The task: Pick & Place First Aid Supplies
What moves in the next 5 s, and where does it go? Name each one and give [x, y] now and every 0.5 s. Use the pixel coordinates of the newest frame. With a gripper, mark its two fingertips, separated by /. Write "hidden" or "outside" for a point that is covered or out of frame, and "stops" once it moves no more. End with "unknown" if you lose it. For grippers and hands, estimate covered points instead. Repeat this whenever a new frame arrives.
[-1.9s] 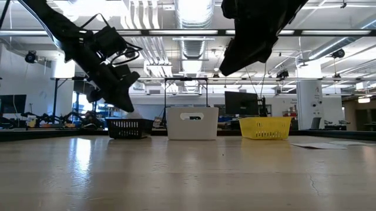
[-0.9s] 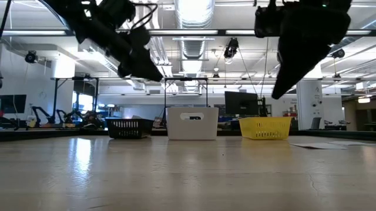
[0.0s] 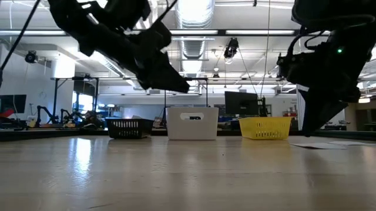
strip of wrapped bandages: [318, 146] [299, 147] [254, 148] [234, 149] [234, 149] [233, 149] [230, 149] [227, 148] [227, 148] [222, 146] [219, 146]
robot's left gripper: [185, 88]/[186, 86] [199, 112]/[201, 111] [205, 127]/[207, 127] [209, 125]/[210, 125] [213, 127]/[212, 128] [223, 138]/[223, 138] [213, 151]/[213, 151] [206, 158]/[206, 158] [206, 159]/[206, 159] [203, 162]/[203, 162] [190, 173]/[190, 173]
robot's right gripper: [305, 135]/[305, 135] [293, 155]/[293, 155] [252, 159]/[253, 159] [221, 134]/[221, 134] [246, 97]/[246, 97] [274, 107]/[274, 107] [269, 131]/[268, 131] [252, 149]/[242, 140] [232, 163]/[224, 151] [239, 154]/[233, 144] [249, 155]/[243, 146]

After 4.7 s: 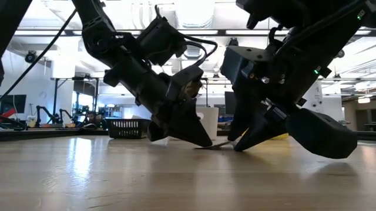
strip of wrapped bandages: [220, 145] [218, 146] [216, 148] [219, 148] [219, 136] [213, 104] [203, 82] [195, 86] [193, 116] [193, 122] [193, 122]
robot's left gripper: [198, 167]/[198, 167] [190, 173]/[190, 173] [190, 173]/[190, 173] [193, 167]/[193, 167] [185, 130]/[185, 130] [162, 106]/[162, 106] [147, 97]/[147, 97] stops
robot's right gripper: [242, 154]/[235, 145] [247, 158]/[241, 149] [241, 165]/[237, 159] [240, 159]/[240, 159] [238, 126]/[238, 126] [229, 89]/[229, 89] [218, 66]/[218, 66] [204, 78]/[204, 78] [198, 96]/[199, 96] [201, 84]/[204, 83] [245, 60]/[246, 60]

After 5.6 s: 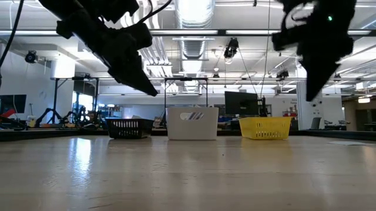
strip of wrapped bandages: [349, 143] [348, 143] [347, 143] [347, 144] [340, 144] [313, 145] [275, 146] [245, 147] [210, 148] stops
robot's left gripper: [154, 94]/[154, 94] [162, 85]/[162, 85] [162, 86]/[163, 84] [162, 86]/[163, 84] [162, 86]/[163, 84] [161, 91]/[161, 89] [179, 110]/[180, 109] [194, 119]/[196, 119] [195, 132]/[196, 132] [191, 140]/[191, 140] [184, 148]/[184, 148]
robot's right gripper: [307, 99]/[307, 98] [353, 124]/[353, 124] [331, 150]/[331, 150] [313, 138]/[313, 138] [341, 135]/[341, 135] [318, 154]/[318, 154] [282, 158]/[282, 158] [253, 160]/[253, 160] [212, 156]/[213, 156] [211, 153]/[211, 153] [210, 141]/[211, 141]

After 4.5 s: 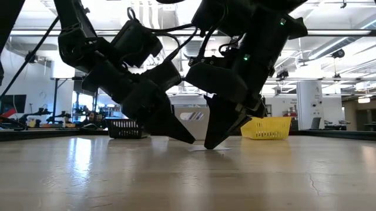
strip of wrapped bandages: [209, 148] [207, 148] [206, 148] [205, 148] [205, 146] [205, 145] [203, 142] [201, 138] [202, 121] [201, 98] [197, 95]
robot's left gripper: [191, 140]/[191, 140] [184, 148]/[184, 148] [182, 150]/[182, 150] [181, 151]/[181, 151] [182, 151]/[182, 151] [180, 153]/[180, 153] [177, 156]/[178, 154] [176, 150]/[177, 148] [171, 113]/[171, 111] [156, 108]/[156, 108] [157, 107]/[157, 107]
robot's right gripper: [211, 153]/[211, 153] [210, 141]/[211, 141] [249, 132]/[249, 132] [242, 138]/[236, 134] [232, 154]/[224, 146] [219, 153]/[212, 145] [211, 148]/[208, 141] [205, 140]/[205, 139] [210, 136]/[210, 136] [205, 82]/[205, 82] [204, 84]/[204, 84]

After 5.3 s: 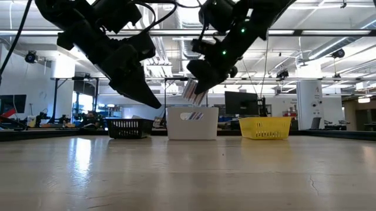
robot's left gripper: [157, 107]/[158, 106] [158, 107]/[158, 106] [154, 110]/[154, 110] [152, 113]/[152, 112] stops
robot's right gripper: [196, 93]/[196, 93] [195, 99]/[196, 99] [206, 87]/[210, 86] [242, 71]/[243, 72] [296, 64]/[296, 64] outside outside outside outside outside [292, 163]/[292, 163]

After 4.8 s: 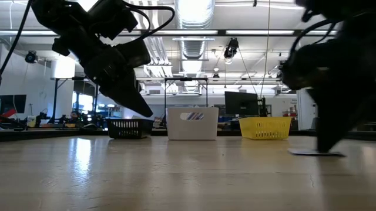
small white packet: [317, 152] [253, 149] [236, 149] [230, 148] [226, 147] [221, 146] [214, 145] [206, 145] stops
robot's left gripper: [149, 115]/[148, 115] [162, 105]/[162, 104] [187, 116]/[187, 116] [213, 126]/[213, 126] [211, 145]/[211, 145] [201, 156]/[201, 156] [193, 164]/[193, 164] [177, 177]/[177, 177] [177, 178]/[177, 178] [176, 180]/[176, 180] [183, 173]/[183, 173]
robot's right gripper: [330, 168]/[330, 168] [268, 166]/[268, 166] [247, 159]/[247, 159] [235, 150]/[235, 150] [226, 141]/[226, 142] [256, 126]/[256, 125] [253, 149]/[248, 146] [235, 149]/[225, 137] [223, 145]/[217, 135] [216, 144]/[213, 135] [217, 143]/[217, 142]

